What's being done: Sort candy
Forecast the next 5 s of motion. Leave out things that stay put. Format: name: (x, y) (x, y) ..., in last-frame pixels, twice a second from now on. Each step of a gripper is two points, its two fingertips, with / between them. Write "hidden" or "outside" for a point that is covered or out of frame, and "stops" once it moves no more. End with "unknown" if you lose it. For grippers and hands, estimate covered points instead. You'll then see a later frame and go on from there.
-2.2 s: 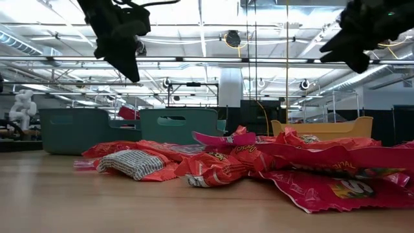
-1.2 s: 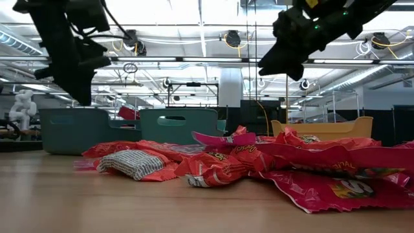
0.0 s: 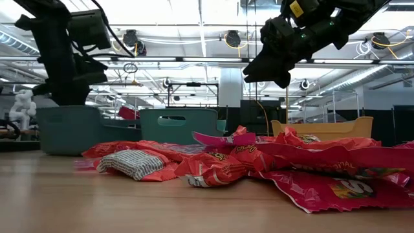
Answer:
dark gray-blue plastic bin: (89, 131) (72, 131) (57, 130) stops
robot's left gripper: (77, 124)/(78, 124) (47, 124)/(47, 124) (34, 116)/(35, 116) (38, 115)/(39, 115) (39, 115)/(44, 113) (35, 115)/(41, 114) (41, 92)/(47, 90) (59, 55)/(63, 51) (61, 44)/(65, 39) (64, 44)/(67, 39) (68, 47)/(71, 42)
robot's right gripper: (242, 74)/(244, 81) (222, 69)/(224, 74) (189, 81)/(190, 82) (183, 88)/(183, 89) (186, 91)/(186, 92) (188, 92)/(187, 93) (188, 92)/(187, 93) (179, 85)/(177, 81) (164, 88)/(161, 82) (163, 90)/(158, 87) (162, 100)/(157, 97)

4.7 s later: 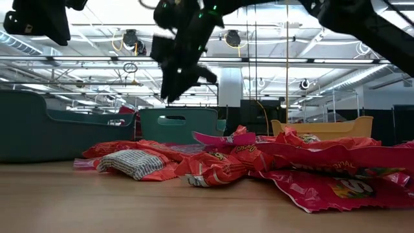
green plastic bin: (181, 129) (181, 129) (183, 126) (187, 123) (189, 106) (189, 111) (189, 124) (188, 133) stops
robot's left gripper: (65, 45)/(68, 40) (66, 47)/(68, 42) (65, 48)/(67, 43) (65, 48)/(67, 43) (66, 48)/(69, 43) (67, 48)/(69, 43) (68, 49)/(71, 44) (68, 49)/(71, 44) (69, 48)/(72, 43) (75, 52)/(78, 48) (84, 55)/(87, 51)
robot's right gripper: (168, 101)/(163, 98) (162, 109)/(157, 106) (166, 126)/(162, 124) (184, 107)/(184, 107) (193, 76)/(193, 76) (194, 106)/(194, 106) (186, 114)/(186, 114) (193, 115)/(192, 114) (215, 63)/(215, 66) (257, 57)/(257, 60) (296, 73)/(296, 74)

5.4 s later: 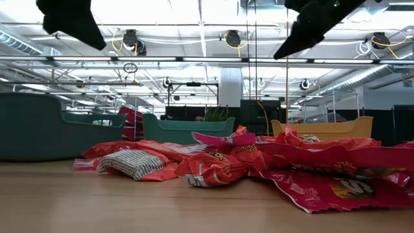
robot's left gripper: (103, 49)/(105, 46) (109, 38)/(112, 34) (115, 7)/(118, 1) (117, 19)/(120, 15) (117, 19)/(119, 16) (116, 21)/(121, 13) (118, 22)/(123, 14) (122, 32)/(127, 25) (122, 36)/(127, 29) stops
robot's right gripper: (274, 58)/(274, 58) (263, 48)/(263, 48) (272, 19)/(272, 20) (270, 26)/(270, 27) (273, 33)/(274, 35) (271, 28)/(276, 39) (298, 80)/(300, 85) (262, 109)/(266, 113) (255, 141)/(259, 140) (257, 157)/(259, 156) (263, 95)/(263, 96)

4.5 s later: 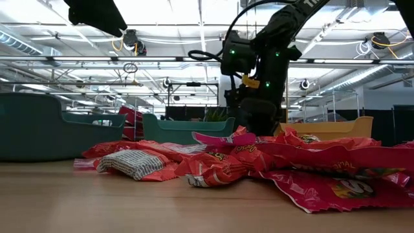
small red candy packet: hidden hidden (307, 81) (311, 89) (310, 90) hidden hidden hidden hidden hidden hidden
robot's left gripper: (122, 36)/(127, 29) (122, 36)/(127, 29) (125, 34)/(130, 26) (128, 31)/(133, 22) (128, 31)/(133, 22) (127, 31)/(133, 22) (127, 31)/(133, 22) (127, 31)/(133, 22) (136, 32)/(141, 20) (155, 54)/(159, 42) (144, 120)/(151, 115)
robot's right gripper: (257, 157)/(259, 156) (263, 95)/(263, 96) (308, 82)/(308, 82) (312, 90)/(312, 90) (307, 90)/(311, 91) (307, 89)/(312, 91) (310, 65)/(316, 69) (315, 53)/(321, 58) (341, 64)/(342, 70) (350, 51)/(349, 59) (353, 49)/(351, 58)

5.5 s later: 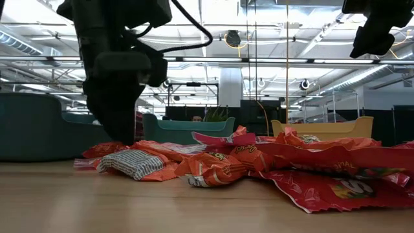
orange Reese's candy packet: (111, 150) (111, 151) (123, 127) (130, 58) (106, 25) (80, 46) (72, 59) hidden hidden hidden hidden
robot's left gripper: (123, 148)/(128, 147) (112, 150)/(114, 150) (127, 132)/(128, 132) (140, 52)/(140, 51) (99, 23)/(99, 22) (77, 43)/(77, 43) (70, 57)/(70, 57) stops
robot's right gripper: (356, 48)/(353, 57) (352, 43)/(349, 53) (352, 43)/(349, 53) (351, 43)/(349, 53) (340, 29)/(338, 41) (338, 27)/(336, 39) (334, 22)/(333, 35) (333, 24)/(332, 37) (333, 24)/(332, 37) stops

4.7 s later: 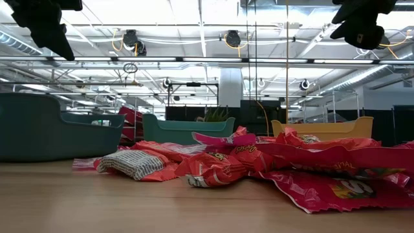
small red candy packet: (263, 140) (263, 140) (263, 140) (263, 140) (263, 140) (263, 140) (263, 141) (267, 135) (284, 95) (299, 75) (312, 83)
robot's left gripper: (73, 59)/(71, 55) (73, 59)/(71, 55) (73, 59)/(71, 55) (73, 59)/(71, 55) (76, 56)/(74, 51) (94, 33)/(91, 26) (100, 4)/outside stops
robot's right gripper: (333, 24)/(332, 37) (329, 24)/(329, 42) (329, 23)/(329, 44) (311, 44)/(304, 57) (280, 84)/(278, 91) (269, 122)/(268, 125) (259, 142)/(260, 142) (262, 140)/(263, 140) (277, 84)/(277, 85) (308, 78)/(308, 78) (316, 85)/(317, 86)

